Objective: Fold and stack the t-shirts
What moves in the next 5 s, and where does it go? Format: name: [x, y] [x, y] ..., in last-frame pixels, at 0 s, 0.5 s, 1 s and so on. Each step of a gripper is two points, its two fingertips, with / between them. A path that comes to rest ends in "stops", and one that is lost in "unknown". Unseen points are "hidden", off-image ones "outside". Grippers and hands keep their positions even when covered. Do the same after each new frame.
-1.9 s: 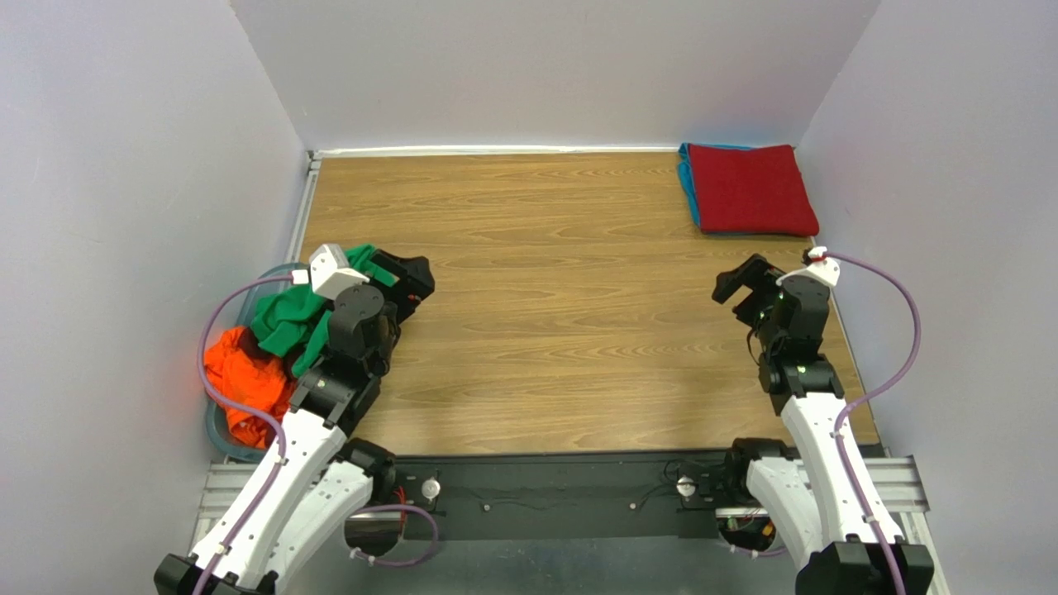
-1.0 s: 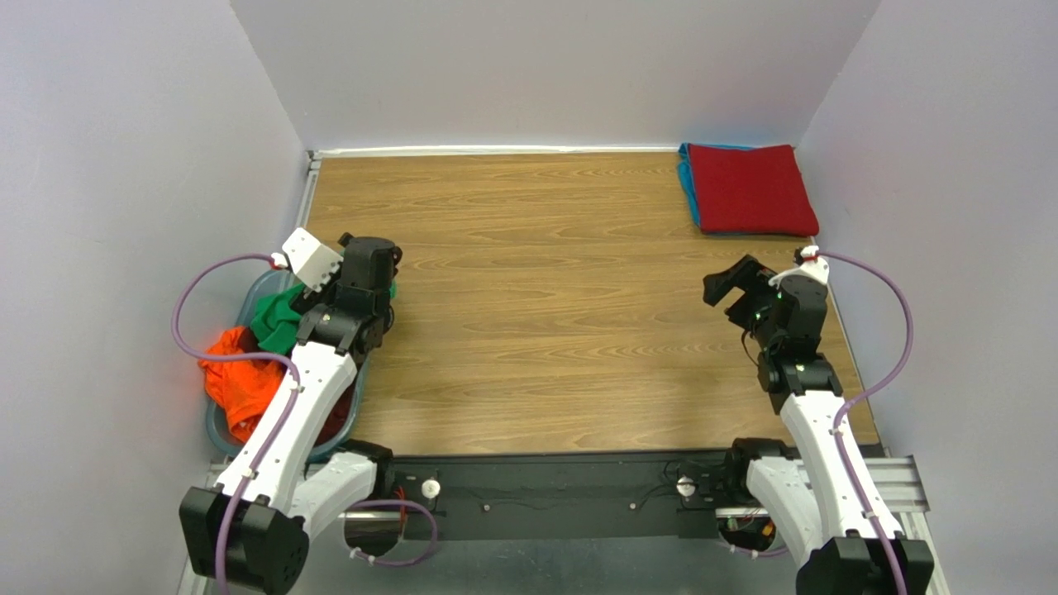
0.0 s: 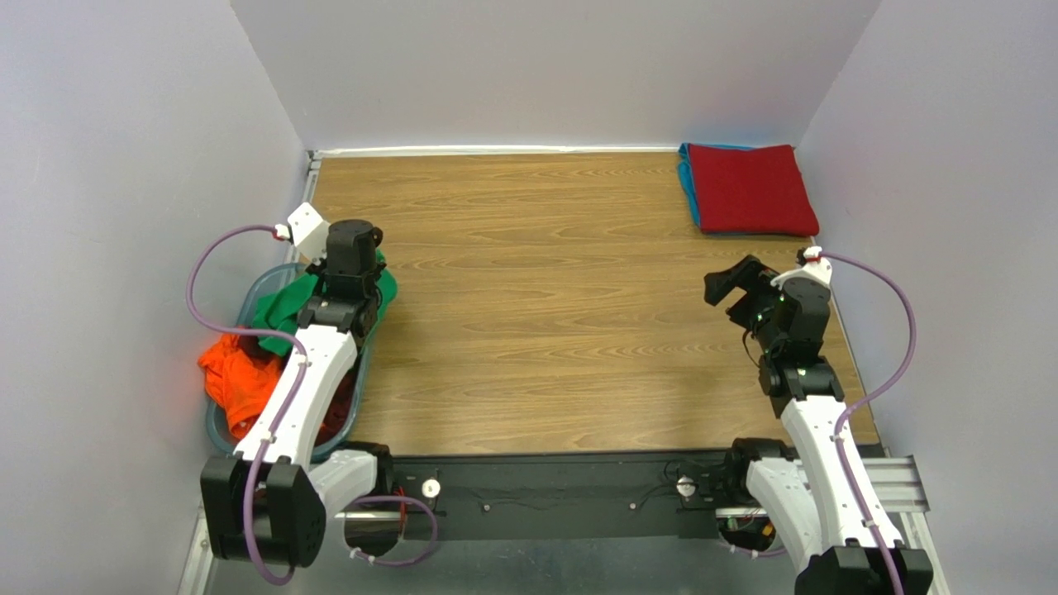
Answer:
green t-shirt: [324, 301] [384, 251] [542, 250] [564, 299] [531, 307] stops
left gripper: [369, 261]/[377, 266] [375, 183]/[380, 190] [536, 172]/[537, 180] [517, 221]/[519, 230] [468, 242]/[491, 295] [466, 293]/[491, 343] [479, 297]/[498, 340] [479, 306]/[494, 339] [481, 326]/[486, 342] [481, 322]/[484, 331] [466, 304]/[468, 312]
right gripper: [706, 299]/[734, 324] [706, 299]/[734, 324] [706, 299]/[734, 324] [704, 299]/[732, 324] [688, 304]/[720, 326] [674, 306]/[710, 326] [667, 306]/[704, 326] [665, 308]/[701, 327] [658, 309]/[696, 327] [595, 316]/[628, 324] [607, 294]/[612, 301]

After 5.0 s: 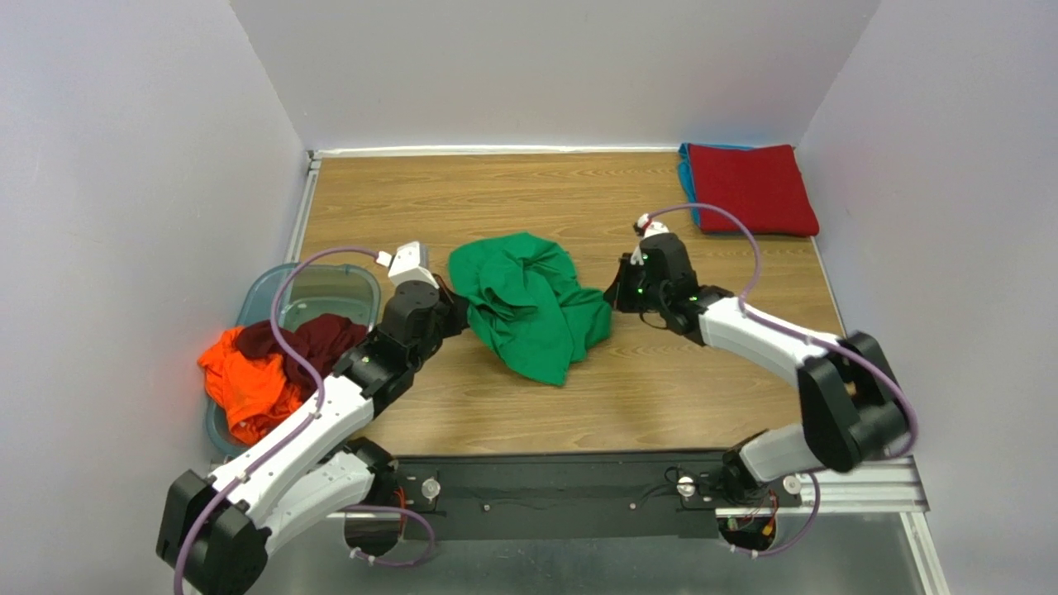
green t-shirt: [531, 304] [550, 255] [572, 250] [577, 294] stops
left gripper: [466, 304]/[468, 312] [400, 198]/[405, 205] [346, 188]/[352, 195] [445, 246]/[448, 253] [458, 271]/[473, 310] [466, 290]/[484, 342] [470, 305]/[483, 345] [474, 328]/[479, 341] [472, 331]/[475, 339] stops
right gripper: [607, 294]/[612, 301] [684, 180]/[688, 187] [790, 165]/[792, 172] [684, 236]/[691, 240] [687, 275]/[707, 288] [684, 298]/[711, 316] [679, 305]/[705, 322] [676, 307]/[703, 324] [656, 337]/[688, 350] [654, 363]/[682, 372] [663, 366]/[680, 372]

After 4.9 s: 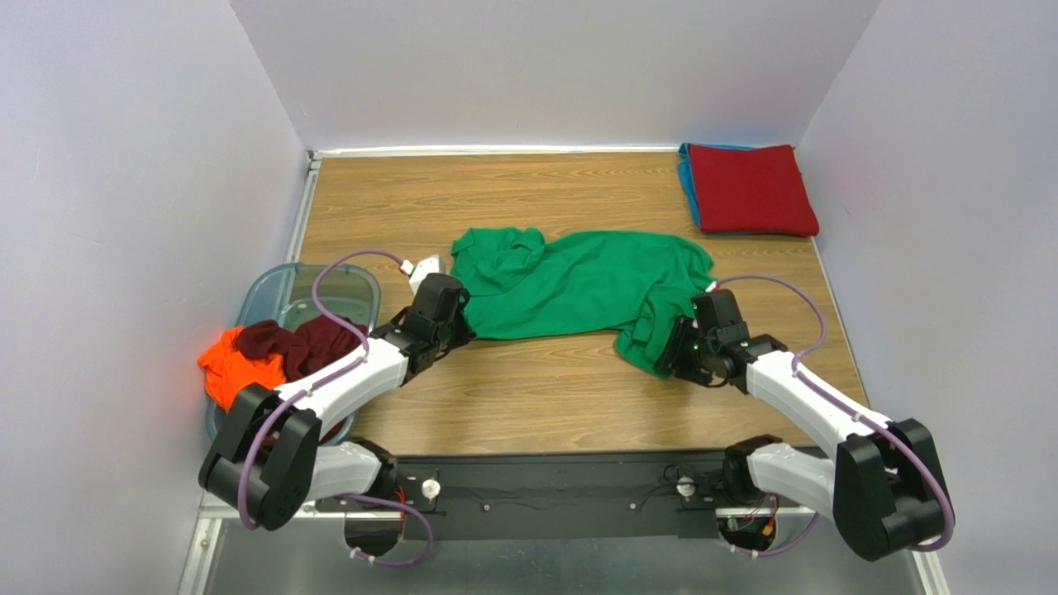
green t-shirt: [580, 293] [580, 293] [580, 293] [592, 290] [592, 256] [607, 254] [616, 301] [583, 320] [562, 318] [555, 307] [555, 311]
left gripper: [468, 329]/[471, 337] [466, 326]/[470, 334] [461, 320]/[464, 329] [453, 237]/[458, 244] [375, 179]/[381, 185] [295, 170]/[304, 176] [343, 175]/[352, 181] [430, 182]/[435, 189] [450, 197]/[453, 204] [446, 188]/[450, 195] [438, 195]/[441, 202]
right gripper: [660, 367]/[679, 374] [675, 363]/[684, 368] [686, 347]/[691, 352] [722, 249]/[726, 255] [871, 151]/[878, 156] [989, 89]/[998, 93] [858, 59]/[865, 66] [758, 134]/[765, 138] [665, 198]/[672, 201] [663, 203]/[670, 206] [679, 223]/[686, 226]

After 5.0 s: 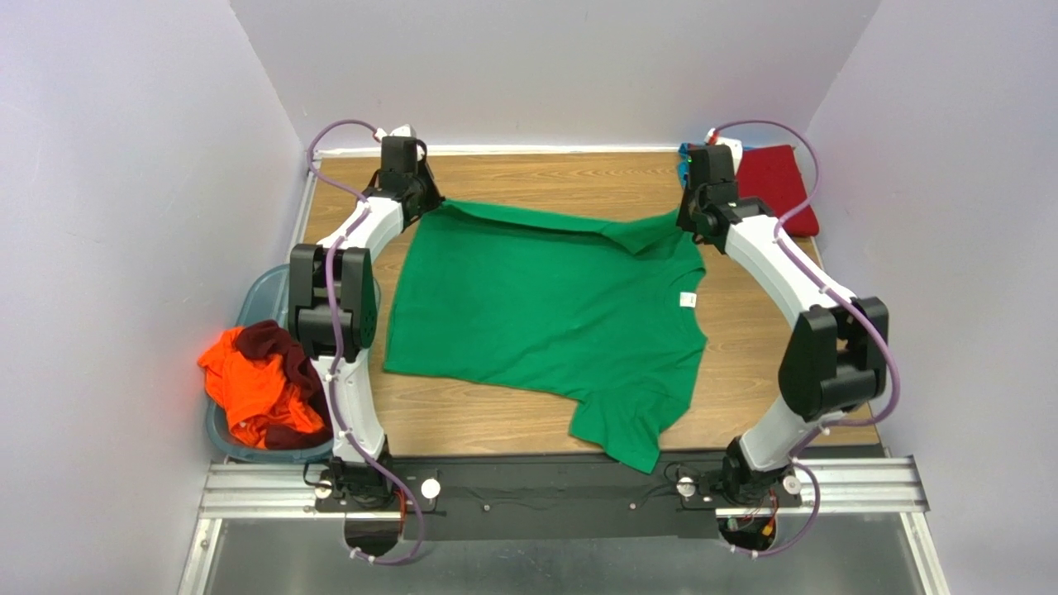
left gripper: [438, 195]/[441, 202] [433, 207]/[437, 213] [430, 213]/[434, 219] [424, 215]/[434, 222] [420, 195]/[444, 195] [461, 198]/[493, 194] [536, 229]/[566, 226] [589, 250]/[615, 249] [613, 260]/[632, 260] [620, 274]/[629, 276] [620, 284]/[626, 286]
right gripper: [679, 223]/[686, 226] [687, 254]/[692, 258] [681, 305]/[686, 310] [671, 336]/[677, 339] [666, 331]/[673, 335] [655, 289]/[662, 293] [652, 260]/[659, 265] [655, 260]/[661, 265] [653, 267]/[660, 272] stops

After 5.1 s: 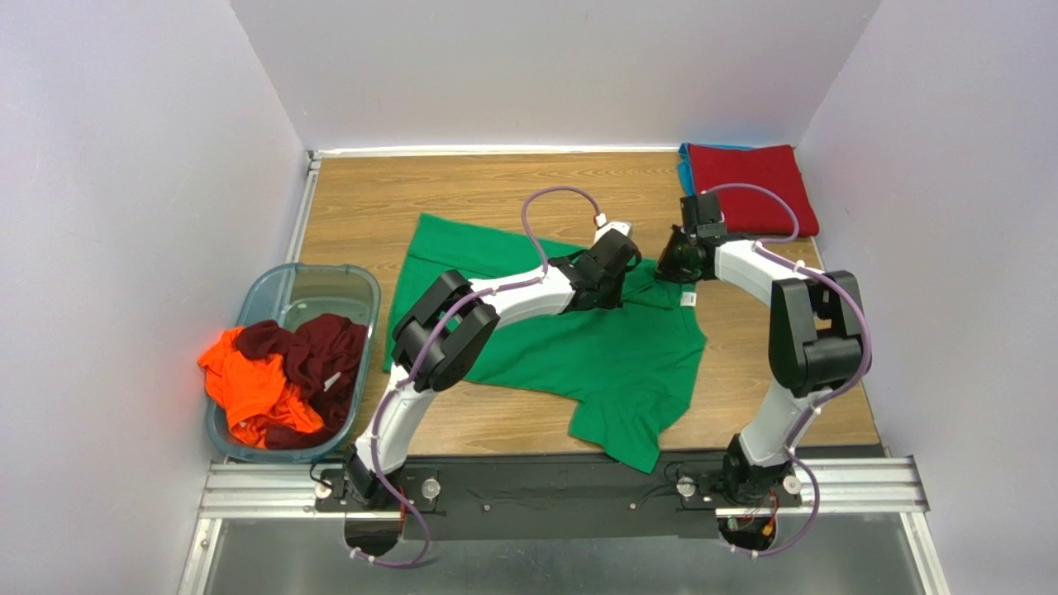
green t-shirt: [550, 326] [550, 326] [550, 326] [550, 326] [550, 328] [550, 329] [550, 329] [553, 326] [567, 312] [581, 297] [587, 290]
left gripper: [620, 286]/[625, 288] [610, 295]/[615, 297] [602, 307]/[607, 309] [593, 321]/[598, 323] [590, 328]/[599, 331] [576, 275]/[603, 277] [495, 234]/[526, 233] [458, 237]/[488, 232] [459, 242]/[488, 236] [462, 243]/[491, 235] [462, 236]/[492, 228]
right gripper: [656, 274]/[663, 279] [661, 292]/[666, 297] [666, 313]/[671, 318] [667, 337]/[673, 342] [662, 357]/[675, 363] [652, 323]/[683, 335] [640, 291]/[675, 303] [630, 278]/[659, 286] [629, 256]/[654, 261] [632, 238]/[654, 241] [640, 237]/[662, 239]

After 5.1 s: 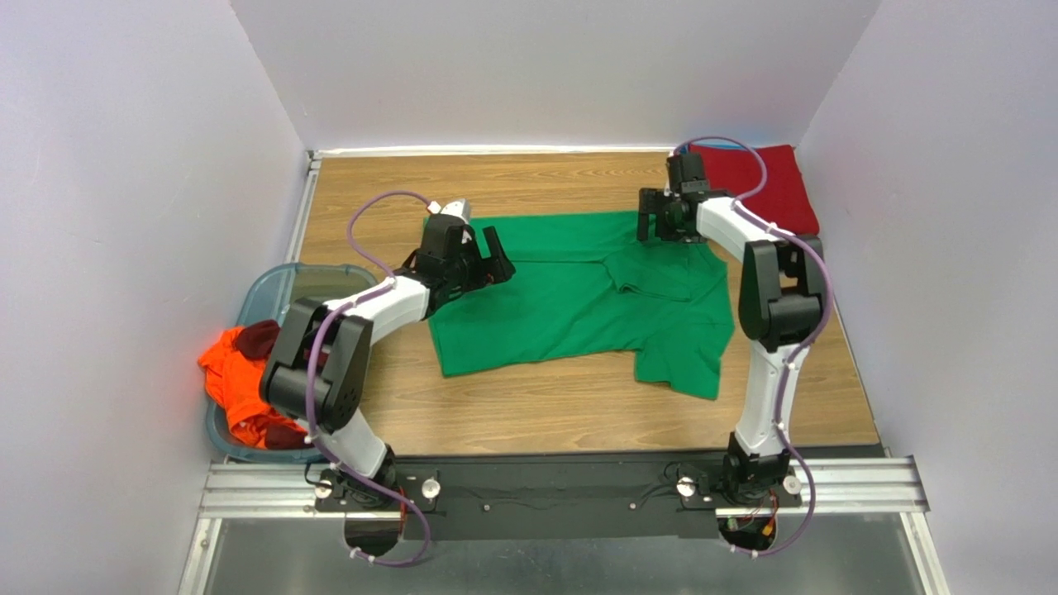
left gripper: [461, 235]/[491, 226] [425, 256]/[455, 241] [410, 324]/[435, 301] [424, 347]/[438, 329] [446, 364]/[453, 369] [440, 355]/[445, 360] [436, 349]/[441, 355] [435, 345]/[440, 352] [435, 345]/[440, 352] [435, 345]/[440, 352] [437, 336]/[442, 343]
right gripper: [641, 240]/[665, 241] [661, 231]/[689, 241] [671, 276]/[699, 291] [671, 282]/[699, 296] [673, 286]/[699, 299] [661, 302]/[691, 316] [635, 382]/[666, 383] [650, 392]/[681, 402] [659, 393]/[680, 402] [665, 389]/[675, 395] [669, 384]/[676, 389]

